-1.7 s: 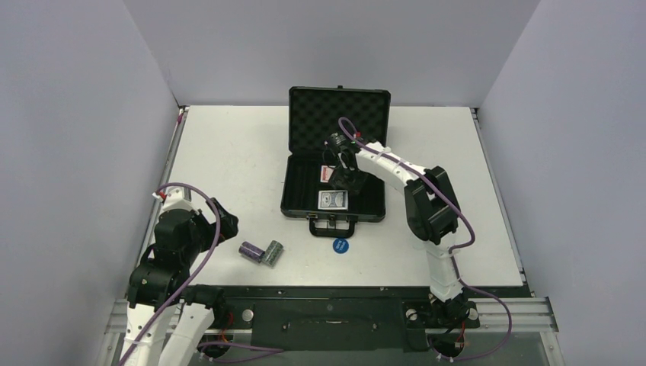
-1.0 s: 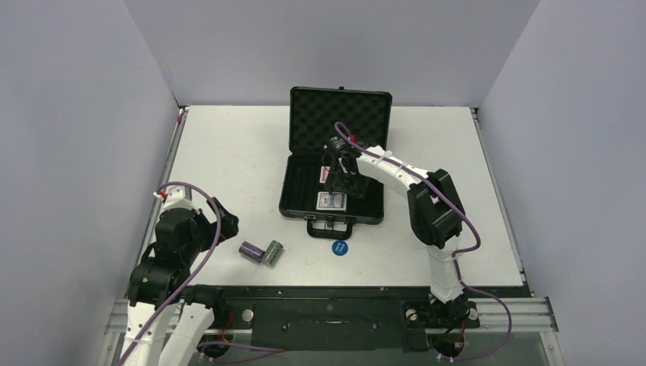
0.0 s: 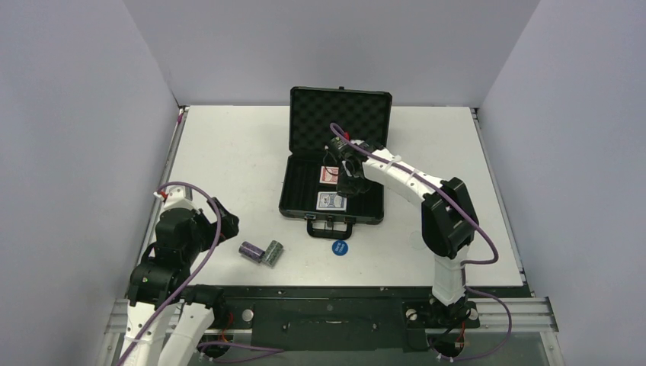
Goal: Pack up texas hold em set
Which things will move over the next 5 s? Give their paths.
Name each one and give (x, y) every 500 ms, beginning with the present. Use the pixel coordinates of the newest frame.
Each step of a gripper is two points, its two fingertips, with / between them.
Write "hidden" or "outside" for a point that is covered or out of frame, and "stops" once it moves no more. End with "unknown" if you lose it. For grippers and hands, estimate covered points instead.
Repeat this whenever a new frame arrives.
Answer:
blue card deck: (331, 201) (331, 201) (331, 201) (331, 201) (331, 201) (331, 201) (331, 201) (341, 202) stops
left gripper: (223, 241)/(237, 232) (223, 241)/(237, 232) (223, 241)/(237, 232) (223, 241)/(237, 232) (224, 241)/(238, 232) (224, 242)/(238, 233) (224, 242)/(238, 233) (224, 242)/(238, 233) (224, 241)/(238, 232) (231, 237)/(247, 228) (244, 237)/(263, 232)
right gripper: (341, 194)/(349, 196) (339, 198)/(347, 200) (339, 197)/(347, 199) (348, 197)/(359, 199) (370, 203)/(385, 207) (377, 207)/(390, 210) (378, 208)/(388, 211) (388, 205)/(397, 208) (389, 196)/(410, 201) (379, 187)/(406, 193) (378, 189)/(405, 194)

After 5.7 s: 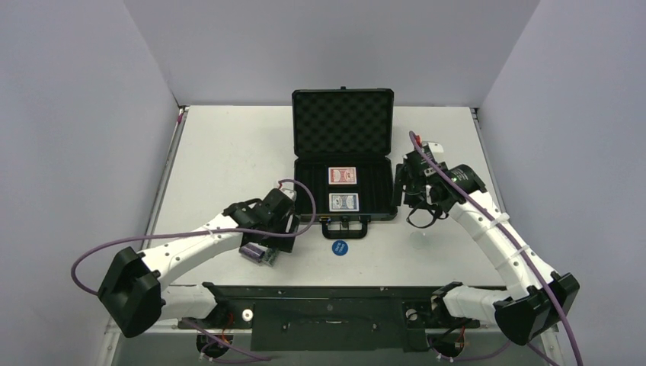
green chip stack: (273, 253) (273, 253) (281, 251) (285, 250) (286, 248) (293, 224) (298, 199) (307, 185) stops
left gripper: (265, 248)/(290, 251) (261, 254)/(287, 258) (267, 253)/(293, 255) (271, 252)/(297, 253) (277, 250)/(295, 251) (283, 225)/(301, 226) (288, 199)/(306, 200) (298, 184)/(316, 184) (299, 178)/(317, 178) (295, 177)/(313, 178) (292, 176)/(319, 176)
right gripper: (396, 205)/(422, 208) (400, 207)/(428, 211) (405, 210)/(432, 214) (412, 220)/(440, 224) (414, 223)/(442, 228) (413, 218)/(441, 223) (416, 223)/(444, 229) (418, 228)/(446, 234) (419, 231)/(447, 237) stops

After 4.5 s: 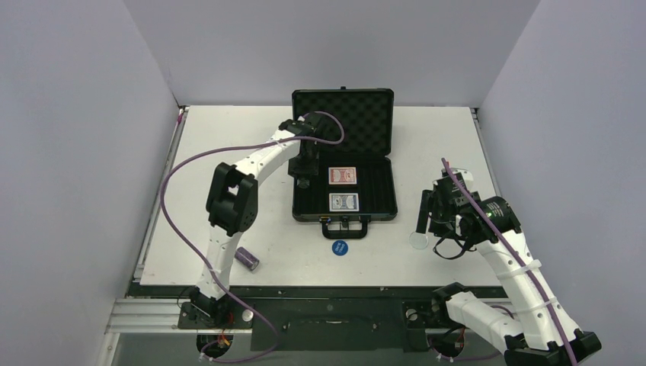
left gripper: (295, 177)/(313, 178) (293, 176)/(319, 176) (286, 170)/(321, 170) (249, 184)/(282, 180) (227, 217)/(254, 212) (221, 237)/(242, 231) (222, 244)/(237, 238) (222, 243)/(237, 237) (221, 242)/(236, 235) (220, 240)/(235, 233) (220, 237)/(236, 229)
right gripper: (420, 233)/(448, 238) (420, 234)/(448, 239) (418, 233)/(446, 237) (401, 214)/(429, 217) (345, 192)/(373, 195) (312, 189)/(338, 192) (302, 194)/(323, 197) (299, 188)/(321, 192) (299, 182)/(320, 185) (302, 177)/(323, 180) (311, 166)/(337, 170)

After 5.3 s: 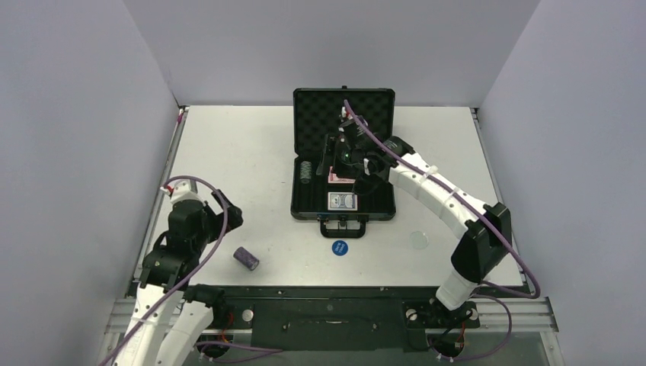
purple chip stack: (246, 259) (246, 259) (246, 259) (246, 259) (246, 259) (246, 259) (248, 256) (256, 250) (263, 247) (257, 250) (257, 249)
left gripper: (223, 235)/(242, 223) (207, 263)/(240, 226) (210, 274)/(242, 238) (216, 279)/(246, 245) (224, 277)/(250, 248) (231, 272)/(251, 249) (237, 263)/(252, 249) (242, 254)/(262, 244) (244, 253)/(270, 243) (246, 258)/(270, 247) (246, 257)/(267, 249)
right gripper: (320, 175)/(347, 180) (335, 185)/(363, 191) (344, 194)/(372, 200) (351, 201)/(380, 206) (358, 207)/(386, 211) (363, 211)/(390, 215) (365, 213)/(392, 217) stops

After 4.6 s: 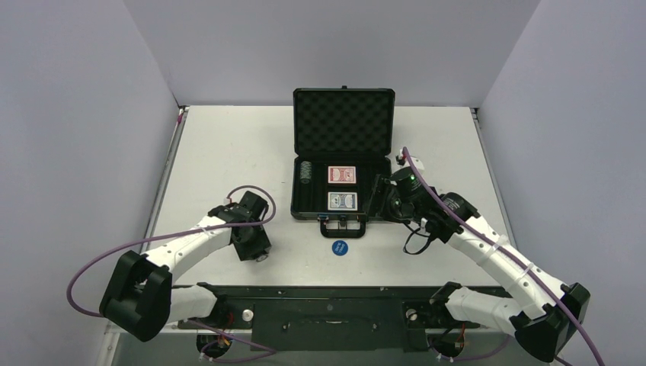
purple chip stack: (257, 250) (257, 248) (256, 248) (258, 248) (274, 247) (297, 245) (312, 243) (318, 245) (316, 249) (307, 249) (301, 249)
left gripper: (247, 258)/(268, 249) (246, 256)/(267, 249) (244, 255)/(268, 246) (244, 250)/(266, 243) (241, 242)/(266, 237) (247, 240)/(281, 237) (276, 241)/(311, 237) (294, 242)/(325, 238) (300, 245)/(324, 241) (289, 244)/(319, 246) (284, 247)/(313, 250)
right gripper: (367, 215)/(394, 219) (369, 218)/(395, 222) (372, 218)/(398, 224) (383, 226)/(408, 232) (392, 236)/(417, 245) (404, 234)/(426, 251) (398, 226)/(420, 239) stops

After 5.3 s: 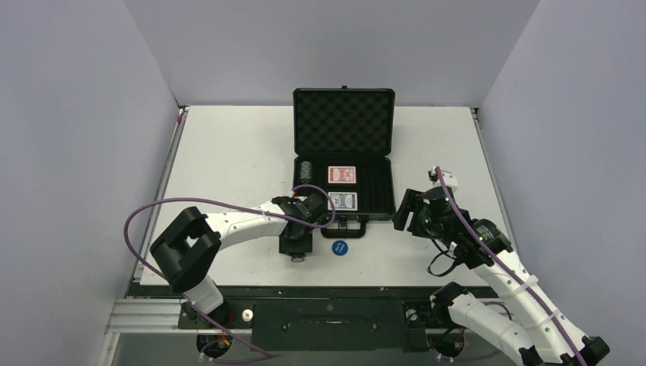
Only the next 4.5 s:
purple chip stack: (298, 251) (297, 250) (304, 222) (301, 193) stops
left gripper: (287, 253)/(308, 253) (287, 252)/(308, 252) (293, 226)/(314, 226) (290, 195)/(311, 195) (294, 193)/(314, 194) (294, 194)/(314, 196) (293, 191)/(318, 194) (295, 187)/(317, 189) (297, 193)/(314, 195) (300, 200)/(312, 202)

